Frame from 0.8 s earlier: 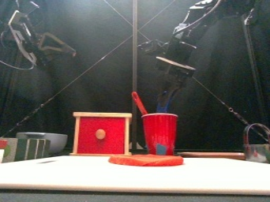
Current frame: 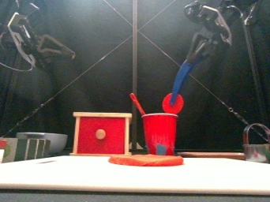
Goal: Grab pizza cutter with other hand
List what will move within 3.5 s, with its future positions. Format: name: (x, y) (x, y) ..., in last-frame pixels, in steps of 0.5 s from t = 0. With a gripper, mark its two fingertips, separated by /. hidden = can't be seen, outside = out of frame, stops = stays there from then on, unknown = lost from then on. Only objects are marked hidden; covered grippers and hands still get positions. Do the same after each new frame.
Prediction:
blue and red pizza cutter: (178, 87) (164, 100) (150, 112) (131, 114) (117, 93) (121, 84) (119, 105) (119, 112)
robot's left gripper: (69, 55)/(69, 55) (69, 54)/(69, 54) (83, 62)/(79, 54) (87, 65)/(83, 57) (86, 67)/(83, 57) (87, 68)/(84, 59) (100, 86)/(96, 75) (113, 103)/(112, 91)
robot's right gripper: (188, 58)/(190, 61) (195, 47)/(195, 54) (182, 62)/(179, 66) (155, 86)/(154, 90) (142, 50)/(141, 55) (160, 63)/(159, 67) (158, 76)/(156, 81) (155, 82)/(154, 86)

